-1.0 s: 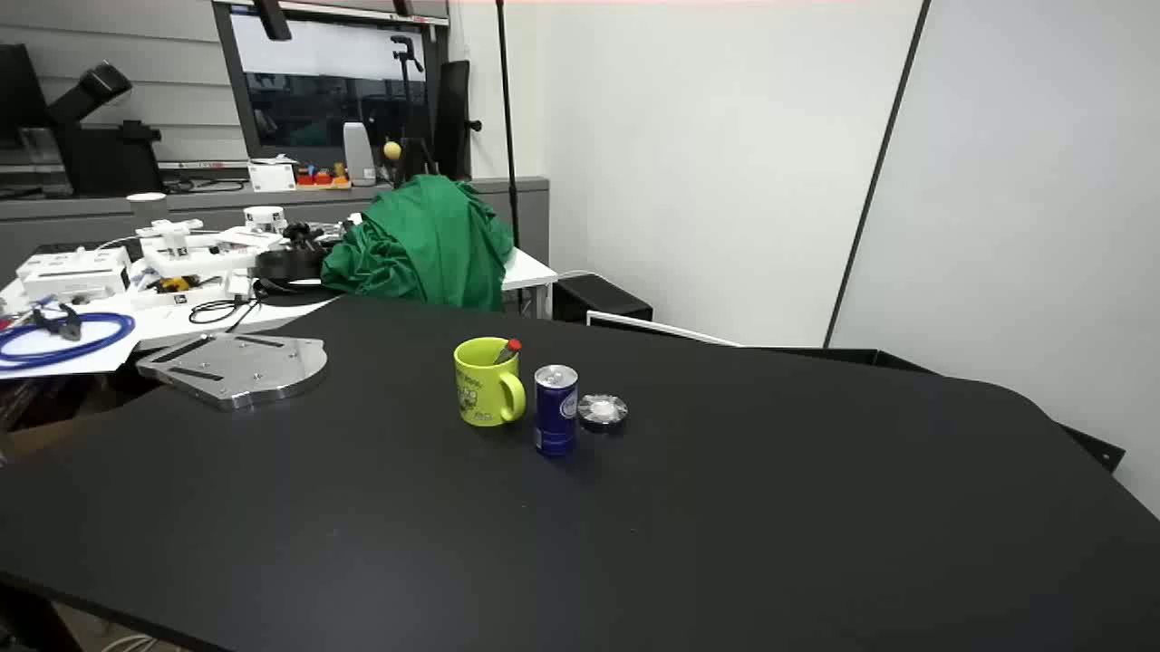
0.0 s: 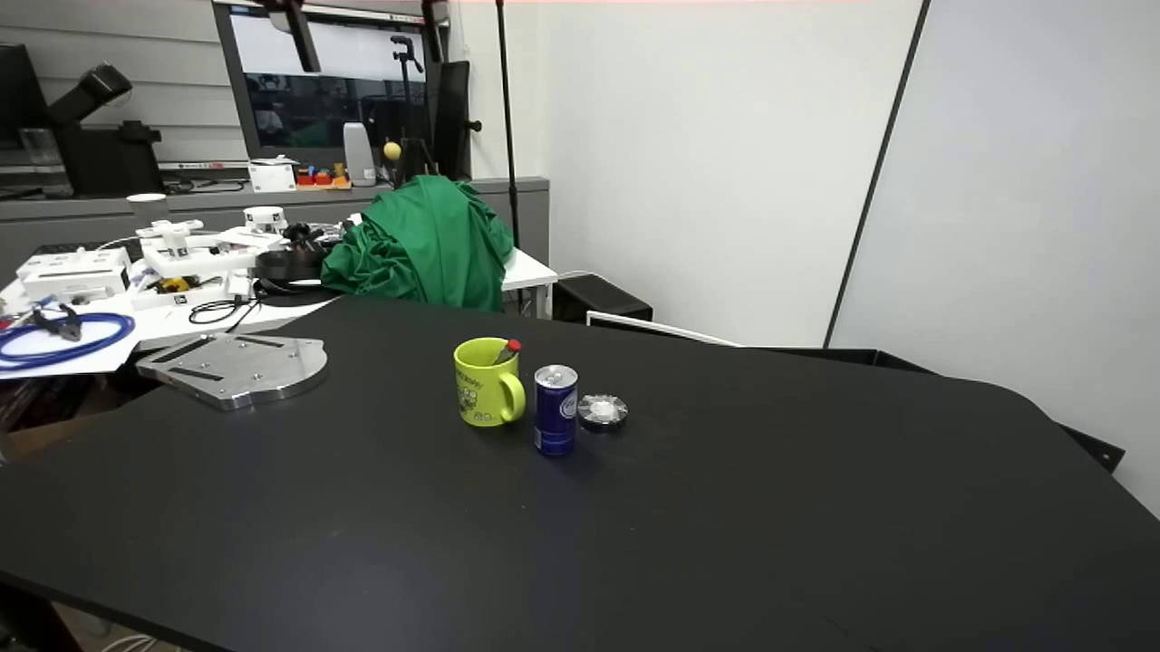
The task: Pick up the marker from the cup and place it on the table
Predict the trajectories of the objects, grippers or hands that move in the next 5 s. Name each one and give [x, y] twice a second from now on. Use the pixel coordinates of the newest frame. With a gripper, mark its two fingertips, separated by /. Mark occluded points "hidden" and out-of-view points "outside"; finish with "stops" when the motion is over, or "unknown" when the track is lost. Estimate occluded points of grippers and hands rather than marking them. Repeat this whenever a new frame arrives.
gripper: [435, 59]/[322, 68] [489, 134]/[398, 137] [519, 186]/[444, 179] [557, 241]/[490, 227] [533, 283]/[469, 264] [539, 311]/[476, 291] [529, 337]/[466, 319] [524, 340]/[463, 324] [527, 342]/[466, 326] [523, 353]/[471, 339] [505, 356]/[485, 351]

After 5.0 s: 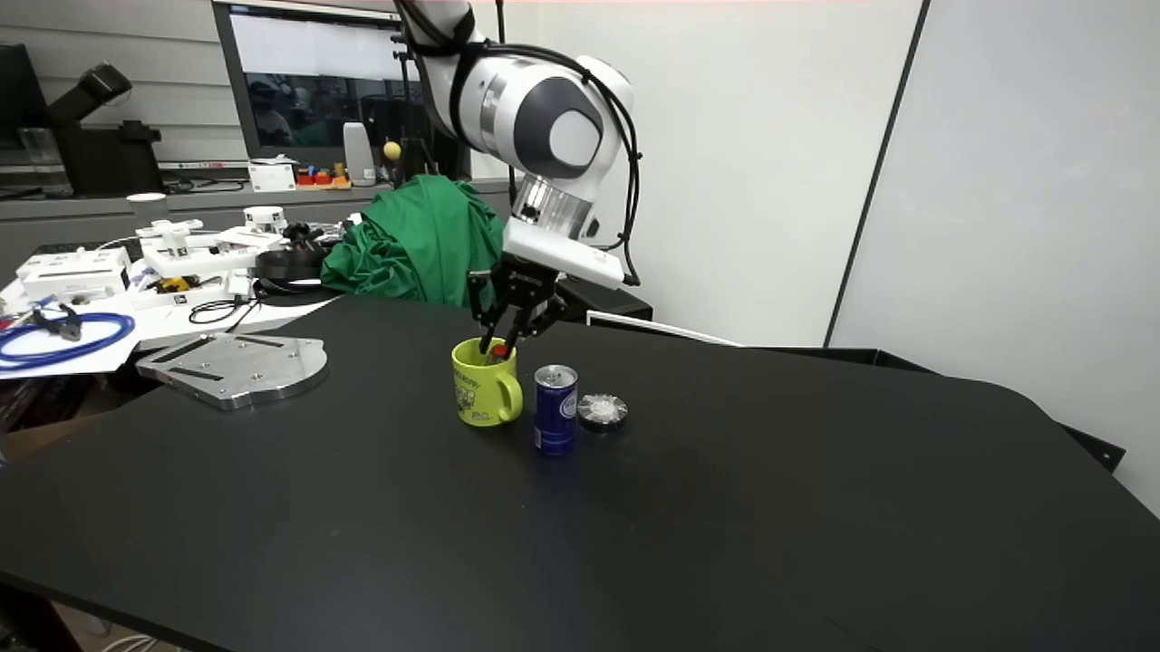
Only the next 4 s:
gray marker with red ends: [486, 380] [483, 375] [472, 326] [442, 268] [383, 234] [346, 263] [348, 336] [359, 401] [361, 438]
gripper: [505, 356]/[485, 351] [502, 353]/[488, 350] [495, 312]/[480, 307] [465, 228]/[449, 224] [393, 186]/[377, 183] [352, 238]/[335, 238] [353, 319]/[337, 321] [366, 399]/[350, 402] [371, 431]/[350, 435]

